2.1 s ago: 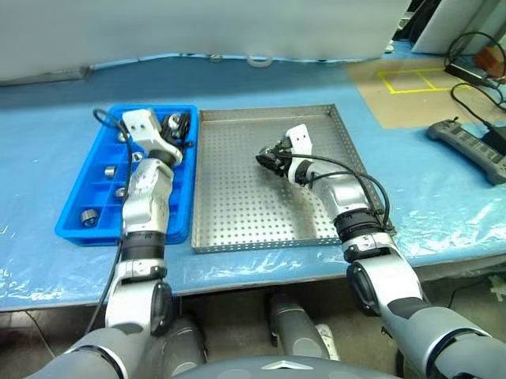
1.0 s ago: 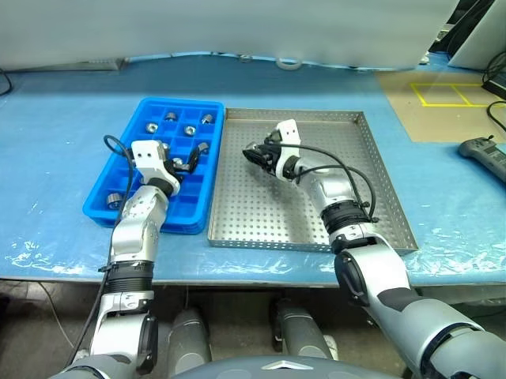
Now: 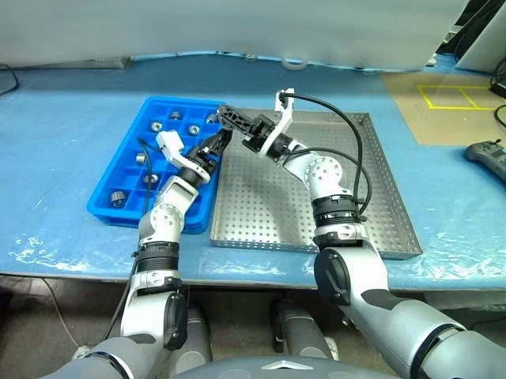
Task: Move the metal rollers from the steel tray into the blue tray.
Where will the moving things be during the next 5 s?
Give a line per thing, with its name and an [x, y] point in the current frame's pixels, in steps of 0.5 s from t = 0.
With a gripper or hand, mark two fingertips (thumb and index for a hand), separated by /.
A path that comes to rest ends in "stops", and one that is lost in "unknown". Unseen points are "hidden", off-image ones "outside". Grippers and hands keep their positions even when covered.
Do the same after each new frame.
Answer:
metal roller: [225, 117] [222, 108] hidden hidden hidden [206, 133] [209, 135] [211, 137] [214, 139] [214, 139] [210, 132]
left gripper: [224, 131]/[230, 131] [210, 112]/[217, 112] [210, 107]/[217, 106] [214, 106]/[221, 104] [208, 110]/[213, 109] [196, 105]/[202, 103] [181, 117]/[189, 115] [167, 128]/[176, 126] [170, 133]/[185, 130] [167, 133]/[189, 131] [139, 115]/[167, 114]
right gripper: [219, 110]/[224, 107] [216, 109]/[224, 103] [210, 123]/[216, 117] [205, 137]/[209, 132] [203, 137]/[208, 132] [202, 138]/[208, 133] [201, 139]/[208, 133] [200, 139]/[209, 134] [204, 140]/[213, 135] [204, 139]/[213, 135] [199, 132]/[209, 128]
human hand: outside [491, 270]/[487, 256] [359, 199]/[354, 185] [215, 114]/[197, 114] [183, 148]/[174, 150] [180, 145]/[170, 148] [248, 160]/[238, 157] [316, 175]/[307, 166] outside outside outside

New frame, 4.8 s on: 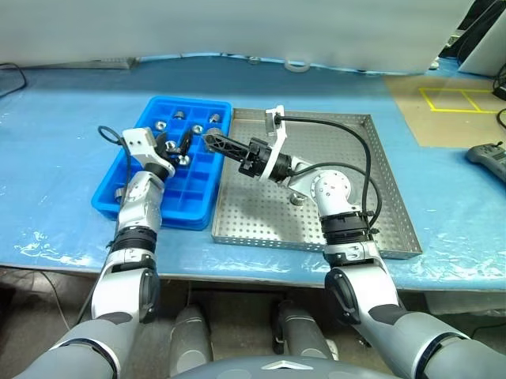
metal roller: [183, 159] [189, 158] [195, 156] [194, 157] [189, 158] [182, 160] [176, 162] [170, 163] [167, 164] hidden [186, 159]
metal roller: [213, 138] [204, 145] [197, 159] hidden [205, 181] [199, 183] [194, 184] [188, 185] [189, 186] [198, 183] [203, 182]
metal roller: [297, 197] hidden hidden hidden [305, 198] [299, 196] [293, 193] [286, 182] [265, 160] [201, 144] [176, 180]
blue compartment tray: [167, 160] [175, 158] [183, 156] [181, 156] [174, 157] [167, 159] [160, 161] [154, 163] [152, 164] [163, 161] [171, 159]
left gripper: [164, 133]/[190, 130] [116, 124]/[148, 124] [96, 134]/[132, 135] [130, 134]/[162, 140] [199, 136]/[225, 148] [246, 154]/[266, 171] [293, 172]/[308, 194] [283, 170]/[299, 188] [259, 156]/[275, 164] [192, 142]/[212, 147] [165, 178]/[188, 181]
right gripper: [203, 139]/[212, 135] [193, 148]/[202, 141] [192, 171]/[200, 158] [215, 167]/[225, 152] [255, 154]/[269, 142] [278, 141]/[295, 132] [301, 129]/[320, 122] [291, 133]/[310, 126] [275, 133]/[294, 127] [262, 123]/[280, 119] [254, 132]/[271, 127]

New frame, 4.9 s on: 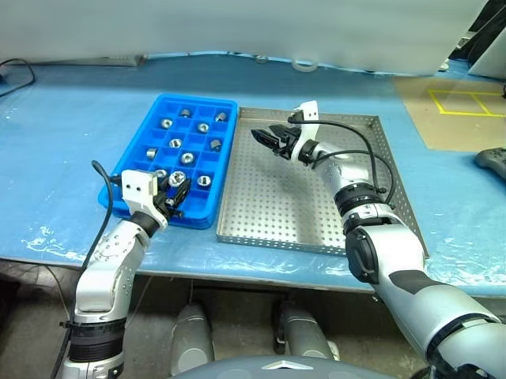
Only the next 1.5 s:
metal roller: [177, 179] [172, 182] [172, 190] [176, 193]
left gripper: [166, 178]/[189, 180] [161, 181]/[183, 182] [161, 189]/[183, 191] [170, 172]/[199, 177]
right gripper: [251, 131]/[269, 126] [263, 133]/[280, 128] [262, 134]/[279, 130] [256, 133]/[274, 128]

